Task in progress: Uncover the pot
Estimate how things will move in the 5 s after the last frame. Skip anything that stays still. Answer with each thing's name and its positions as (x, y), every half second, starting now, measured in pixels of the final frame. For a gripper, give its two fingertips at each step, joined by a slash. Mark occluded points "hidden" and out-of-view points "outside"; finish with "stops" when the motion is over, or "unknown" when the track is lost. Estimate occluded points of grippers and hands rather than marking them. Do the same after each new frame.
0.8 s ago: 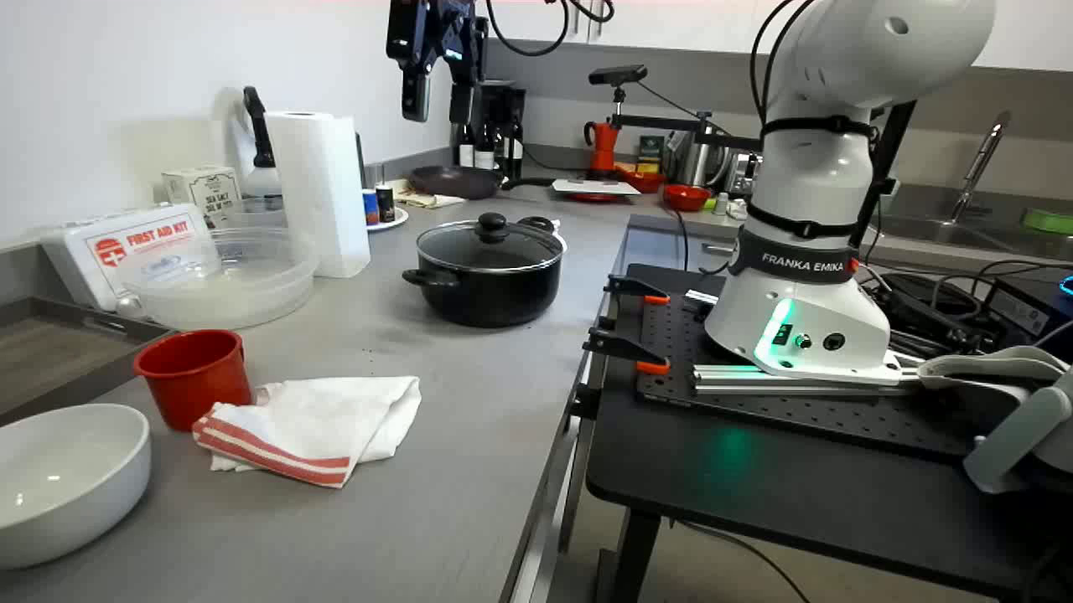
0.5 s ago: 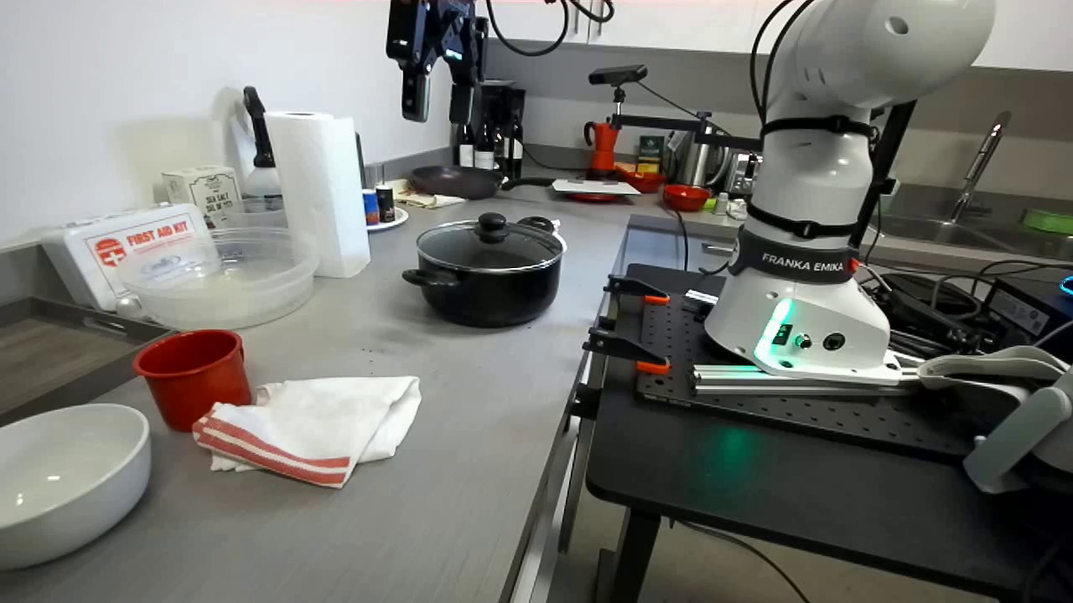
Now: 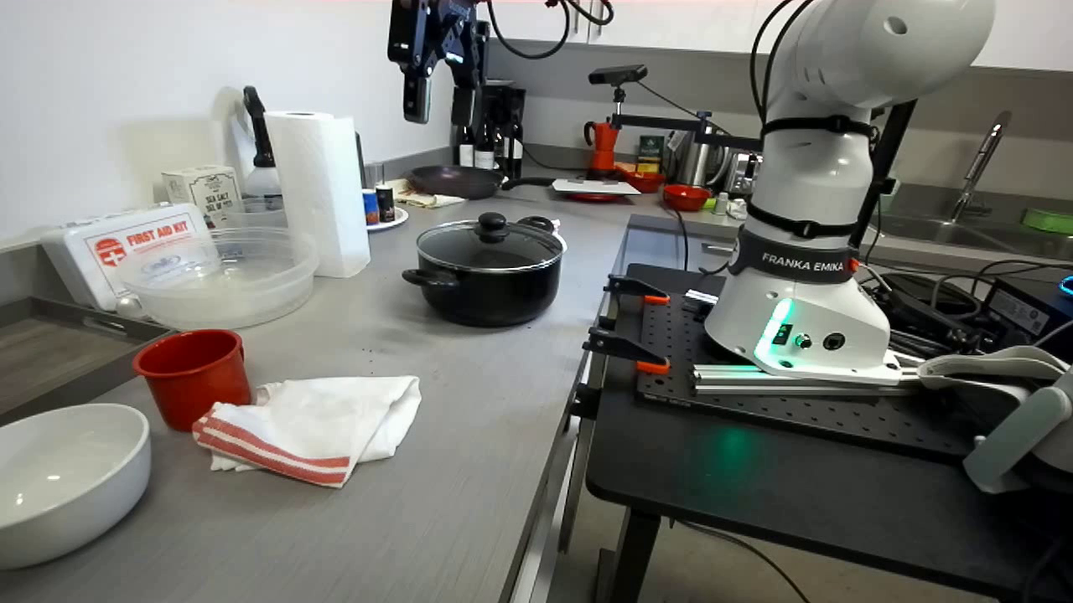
glass lid with black knob: (490, 243) (490, 243) (490, 243) (490, 243) (490, 243) (490, 243) (490, 243) (490, 243) (491, 239) (494, 230) (494, 210)
gripper: (458, 127)/(417, 126) (461, 141)/(416, 139) (463, 157)/(414, 155) (475, 183)/(426, 184) (490, 195)/(442, 197) (503, 207)/(456, 211) (519, 217)/(473, 223) (516, 225)/(483, 229) (511, 226)/(487, 230) (515, 211)/(491, 214) (515, 186)/(492, 189)

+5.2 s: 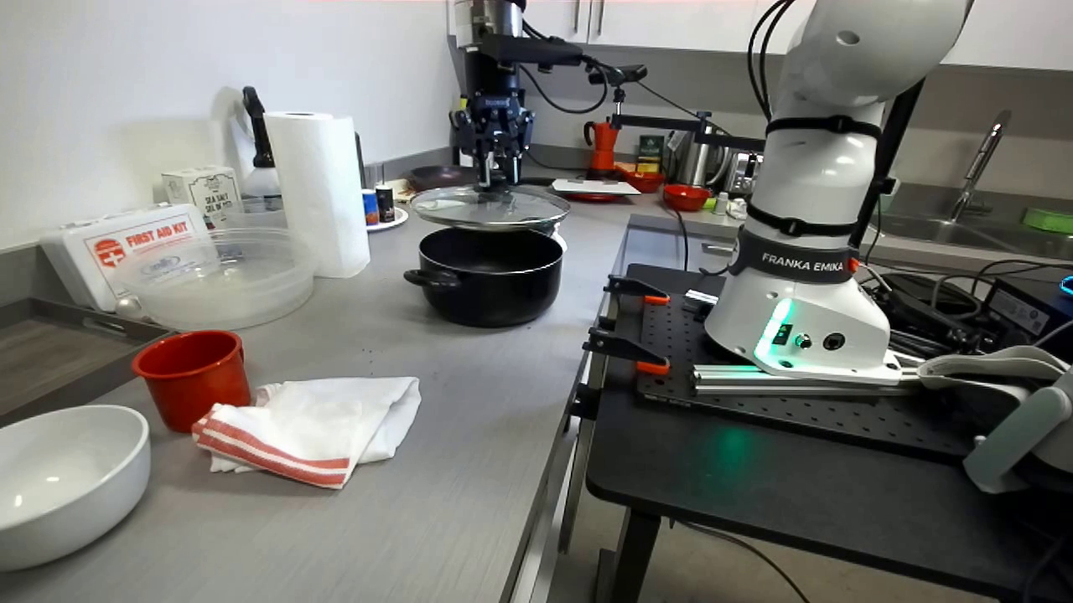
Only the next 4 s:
glass lid with black knob: (491, 206) (469, 222) (459, 251) (450, 281) (425, 322) (388, 365) (361, 388) stops
gripper: (510, 184)/(487, 188) (489, 192)/(466, 199) (475, 205)/(455, 218) (468, 232)/(453, 253) (442, 270)/(431, 297) (403, 316)/(393, 348) (376, 333)/(365, 364) (382, 332)/(370, 359) (386, 330)/(375, 355)

